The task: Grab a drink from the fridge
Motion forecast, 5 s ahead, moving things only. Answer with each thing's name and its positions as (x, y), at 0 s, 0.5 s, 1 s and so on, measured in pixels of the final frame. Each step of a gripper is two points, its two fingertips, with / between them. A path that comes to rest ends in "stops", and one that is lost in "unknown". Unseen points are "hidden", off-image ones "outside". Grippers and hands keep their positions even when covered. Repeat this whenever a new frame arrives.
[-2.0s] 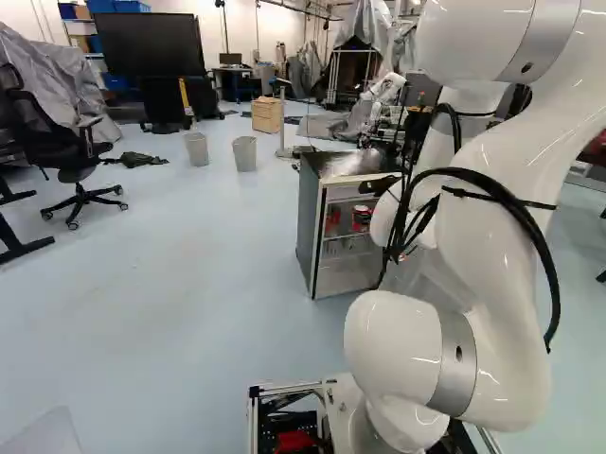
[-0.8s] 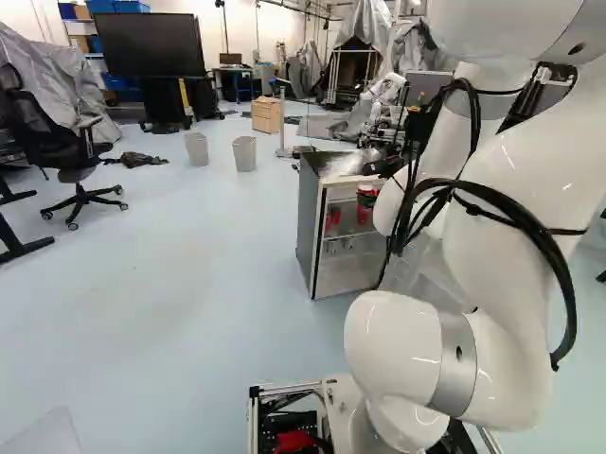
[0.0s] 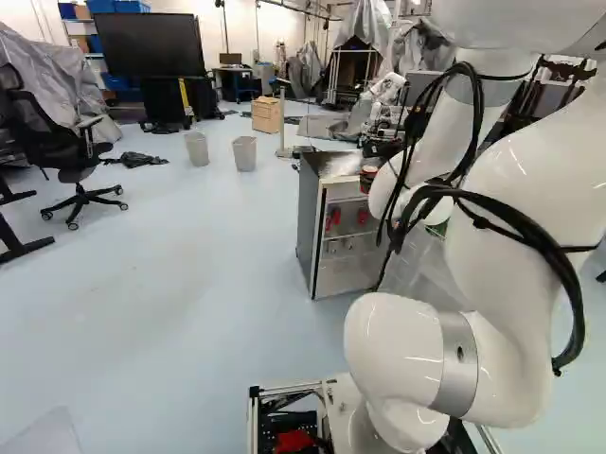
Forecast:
red soda can: (368, 180) (365, 175) (361, 171) (358, 166) (354, 165) stops
robot's right gripper: (362, 176)/(374, 174) (360, 169)/(373, 167) (358, 165)/(370, 164) (353, 161)/(365, 161) (348, 158)/(360, 157) (345, 155)/(356, 154) (342, 158)/(353, 157) (342, 158)/(353, 157) (343, 155)/(354, 154) (343, 154)/(354, 153) (343, 160)/(354, 159)

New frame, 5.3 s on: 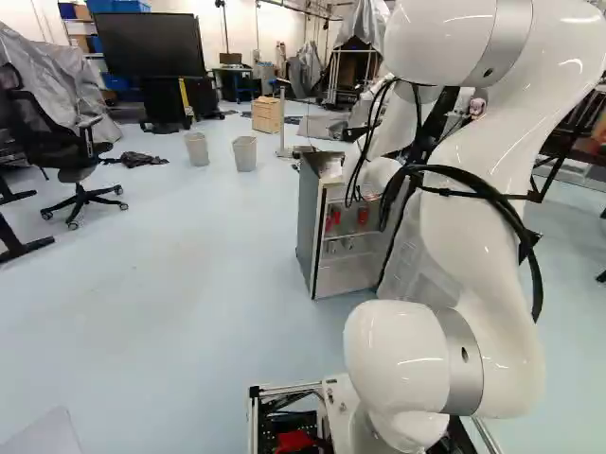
robot's right gripper: (343, 160)/(354, 159) (344, 158)/(355, 157) (345, 154)/(355, 154) (345, 158)/(355, 157) (345, 160)/(356, 159) (338, 160)/(364, 158) (340, 163)/(373, 161) (359, 166)/(393, 167) (381, 166)/(417, 173) (399, 165)/(436, 174) (415, 172)/(453, 186)

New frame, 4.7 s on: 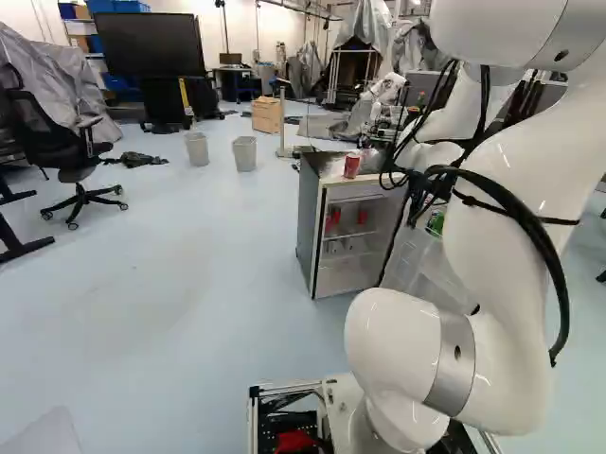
robot's right gripper: (406, 168)/(444, 179) (420, 174)/(458, 190) (434, 173)/(471, 192) (447, 173)/(485, 192) (457, 175)/(494, 196) (458, 179)/(493, 199) (458, 182)/(492, 202) (461, 187)/(494, 207) (458, 193)/(491, 214) (459, 195)/(492, 217) (459, 197)/(493, 219)

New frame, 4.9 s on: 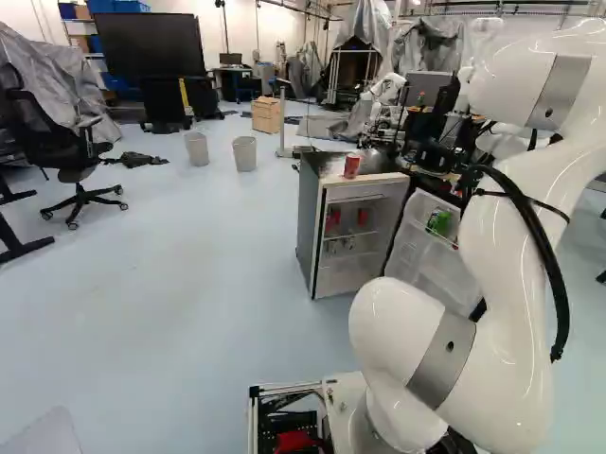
black mini fridge door: (437, 255) (437, 256) (434, 257) (429, 259) (422, 261) (414, 263) (406, 264) (398, 265) (390, 266) (384, 265) (378, 264)
robot's right gripper: (459, 197)/(493, 219) (458, 199)/(492, 222) (456, 202)/(491, 226) (452, 205)/(488, 230) (448, 209)/(485, 234) (442, 212)/(480, 238) (435, 215)/(473, 241) (425, 216)/(464, 242) (415, 216)/(454, 240) (405, 214)/(445, 237) (399, 212)/(439, 232)

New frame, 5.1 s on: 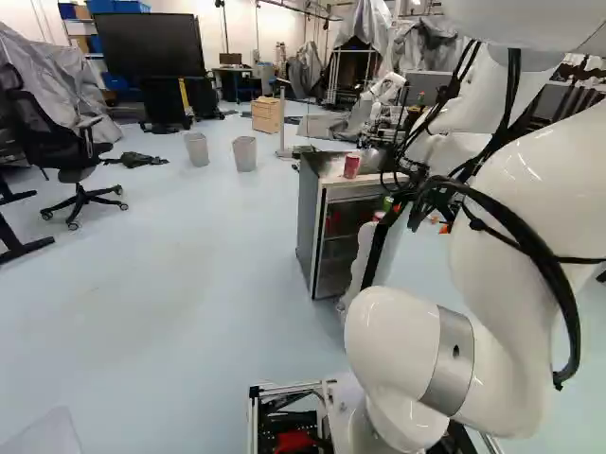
black mini fridge door: (377, 264) (373, 263) (368, 261) (367, 260) (367, 260) (367, 260) (367, 259) (366, 259) (365, 257) stops
robot's right gripper: (397, 212)/(438, 231) (389, 210)/(429, 227) (388, 209)/(429, 224) (394, 211)/(438, 225) (391, 216)/(435, 223) (387, 220)/(429, 220) (381, 223)/(420, 219) (375, 225)/(410, 216) (371, 223)/(405, 212) (367, 222)/(400, 210) (361, 219)/(393, 207)

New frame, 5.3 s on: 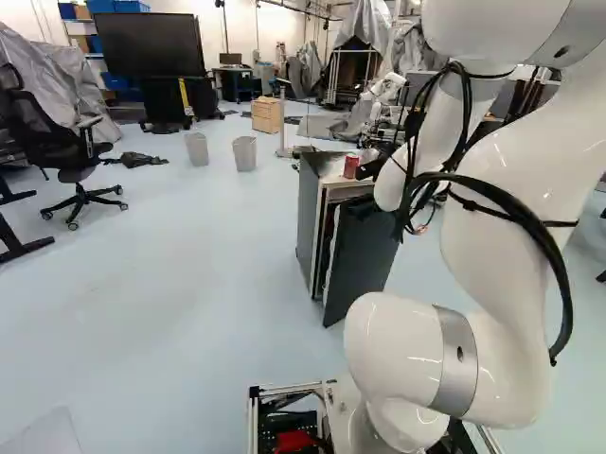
black mini fridge door: (364, 253) (363, 250) (362, 247) (361, 244) (360, 241) stops
robot's right gripper: (357, 218)/(388, 205) (351, 215)/(381, 202) (346, 212)/(374, 198) (341, 209)/(369, 195) (337, 206)/(364, 192) (333, 204)/(360, 190) (334, 206)/(361, 192) (336, 210)/(365, 196) (332, 194)/(364, 186) (336, 175)/(370, 173) (348, 165)/(383, 168)

